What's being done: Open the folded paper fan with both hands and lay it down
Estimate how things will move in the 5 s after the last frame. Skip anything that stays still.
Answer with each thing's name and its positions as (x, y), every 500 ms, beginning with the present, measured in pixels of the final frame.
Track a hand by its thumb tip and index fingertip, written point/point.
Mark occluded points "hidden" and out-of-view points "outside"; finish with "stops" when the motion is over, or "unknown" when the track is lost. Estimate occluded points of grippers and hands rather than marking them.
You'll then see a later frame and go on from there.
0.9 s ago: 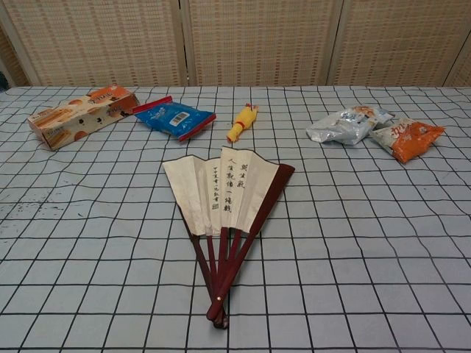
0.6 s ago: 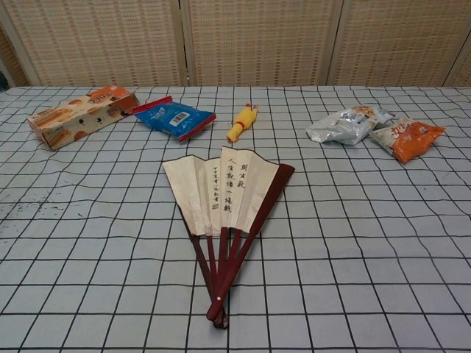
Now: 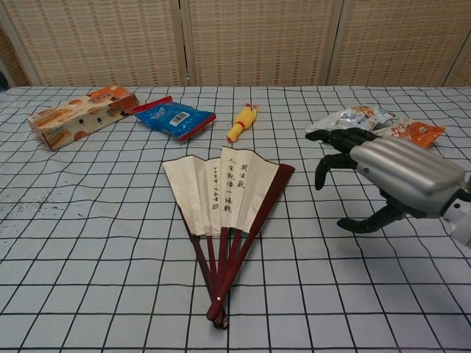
paper folding fan with red ribs: (225, 213) (219, 212) (218, 211) (214, 205) (160, 165) (125, 99) (99, 112) (96, 113) (114, 87) (169, 103) (177, 151)
left robot hand: outside outside outside outside outside (38, 195)/(70, 138) (85, 165)/(92, 125) (97, 147)/(83, 128) (75, 127)/(59, 109) (40, 127)/(35, 107) (17, 171)/(39, 155)
right robot hand: (339, 223)/(319, 188) (255, 230)/(241, 204) (251, 230)/(237, 213) (245, 212)/(236, 198) (203, 149)/(206, 136) (170, 92)/(177, 76) (135, 96)/(141, 81) (135, 94)/(141, 77) (167, 65)/(174, 49) (221, 70)/(227, 54) (277, 141)/(288, 131)

